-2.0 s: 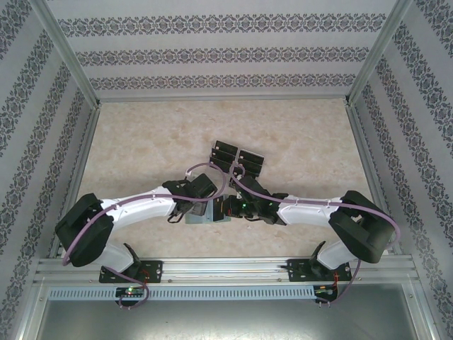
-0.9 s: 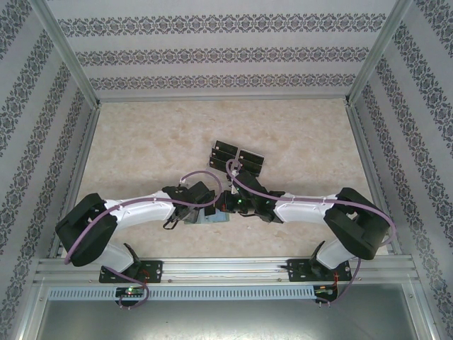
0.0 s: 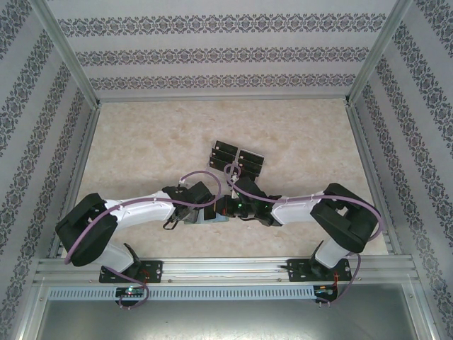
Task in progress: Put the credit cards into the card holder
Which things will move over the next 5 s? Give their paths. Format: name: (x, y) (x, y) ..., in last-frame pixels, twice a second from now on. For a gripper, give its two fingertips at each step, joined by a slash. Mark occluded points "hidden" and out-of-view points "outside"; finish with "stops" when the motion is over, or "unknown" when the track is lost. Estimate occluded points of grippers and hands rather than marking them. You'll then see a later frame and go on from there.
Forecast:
robot's left gripper: (171, 206)/(190, 212) (171, 206)/(190, 212) (171, 206)/(190, 212) (171, 206)/(189, 212) (171, 206)/(189, 212) (166, 202)/(187, 201) (172, 205)/(192, 202) (177, 205)/(194, 198) (184, 200)/(200, 192) stops
robot's right gripper: (215, 207)/(215, 208) (214, 209)/(214, 209) (214, 209)/(214, 209) (211, 208)/(211, 208) (207, 209)/(207, 209) (208, 209)/(211, 210) (205, 209)/(211, 210) (206, 209)/(212, 211) (206, 210)/(212, 211) (201, 209)/(208, 210) (206, 210)/(213, 210)

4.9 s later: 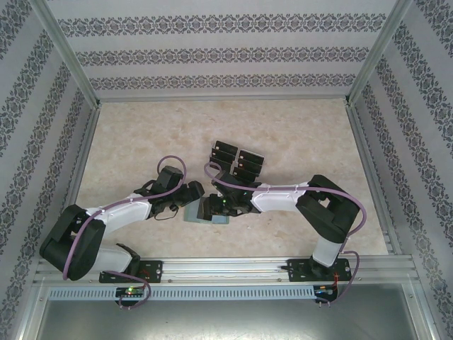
light blue card holder: (207, 211) (207, 211) (207, 211) (207, 211) (206, 211) (206, 213) (205, 214) (205, 215) (209, 214) (218, 211) (222, 208)
black credit card: (205, 209) (205, 209) (205, 209) (204, 209) (202, 209) (199, 210) (197, 211) (195, 211) (200, 210) (208, 207) (213, 205)
robot's right gripper: (206, 210)/(213, 210) (206, 204)/(213, 205) (208, 208)/(215, 208) (207, 208)/(214, 209) (204, 208)/(211, 208) (200, 210)/(207, 210) (197, 212)/(205, 212) (197, 213)/(205, 213) (201, 215)/(210, 215) (217, 209)/(226, 208) (214, 209)/(225, 209)

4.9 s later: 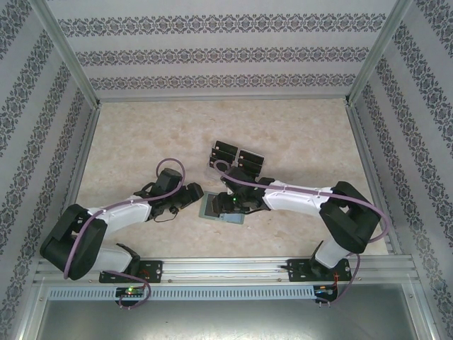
light blue card holder: (222, 208) (222, 208) (222, 208) (222, 208) (222, 208) (217, 208) (215, 209) (213, 210) (218, 210) (225, 211) (231, 212)
black credit card: (213, 205) (213, 205) (213, 205) (213, 205) (213, 205) (207, 205) (206, 206) (204, 207) (209, 209) (215, 211) (220, 212)
robot's left gripper: (187, 202)/(201, 193) (187, 203)/(202, 194) (187, 203)/(202, 194) (187, 203)/(202, 194) (187, 203)/(202, 194) (187, 203)/(202, 194) (187, 203)/(202, 194) (187, 203)/(201, 193) (187, 203)/(202, 194) (197, 205)/(212, 197) (206, 209)/(221, 203)
robot's right gripper: (216, 208)/(227, 208) (210, 211)/(222, 212) (208, 209)/(219, 210) (210, 209)/(221, 209) (210, 210)/(222, 211) (204, 210)/(216, 210) (199, 212)/(211, 212) (203, 212)/(215, 212) (226, 206)/(237, 206) (235, 200)/(245, 201) (239, 198)/(249, 198)

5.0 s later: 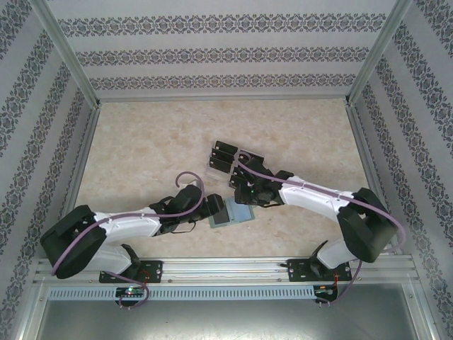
robot's left gripper: (206, 209)/(221, 203) (193, 200)/(212, 197) (185, 208)/(204, 207) stops
robot's right gripper: (239, 198)/(249, 198) (238, 197)/(246, 197) (238, 202)/(245, 201) (239, 203)/(247, 201) (238, 204)/(246, 203) (238, 205)/(248, 203) (238, 206)/(247, 204) (230, 208)/(239, 206) (230, 208)/(239, 206) (226, 210)/(235, 208) (217, 212)/(226, 211)

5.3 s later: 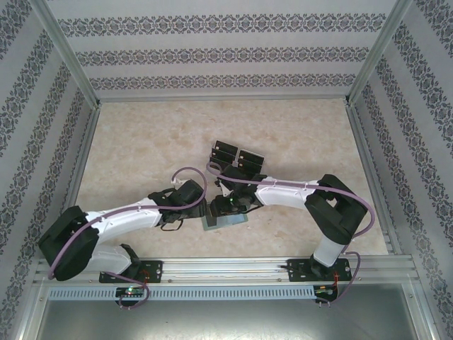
black credit card: hidden (241, 184) hidden hidden (241, 184) (241, 184) (240, 183) (238, 183) (237, 183) (235, 182) (236, 175)
robot's left gripper: (182, 208)/(201, 206) (174, 204)/(192, 201) (161, 203)/(180, 197) (165, 204)/(184, 199) (176, 205)/(195, 203) stops
robot's right gripper: (214, 213)/(223, 212) (206, 218)/(215, 216) (192, 208)/(202, 206) (200, 179)/(210, 178) (239, 170)/(247, 167) (240, 181)/(246, 176) (242, 180)/(245, 178) (241, 180)/(243, 178) (240, 181)/(241, 180) (239, 182)/(239, 181) (236, 172)/(236, 172)

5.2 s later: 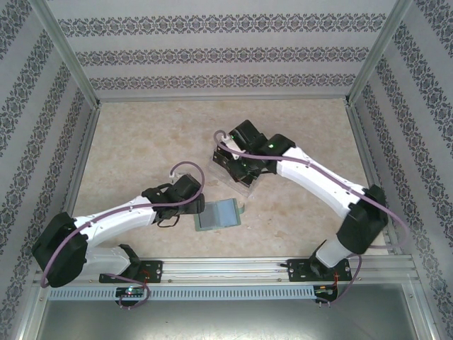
black credit card: (237, 172) (233, 191) (228, 204) (224, 208) (224, 209) (224, 211) (222, 211) (220, 214) stops
robot's left gripper: (180, 202)/(199, 202) (185, 209)/(204, 212) (181, 211)/(200, 215) (177, 214)/(196, 217) (181, 208)/(201, 212) (180, 212)/(199, 216) stops
robot's right gripper: (234, 169)/(234, 168) (236, 194)/(236, 194) (232, 204)/(232, 204) (230, 208)/(230, 208) (229, 208)/(229, 208) (229, 209)/(229, 209) (227, 209)/(227, 209) (225, 211)/(225, 211) stops

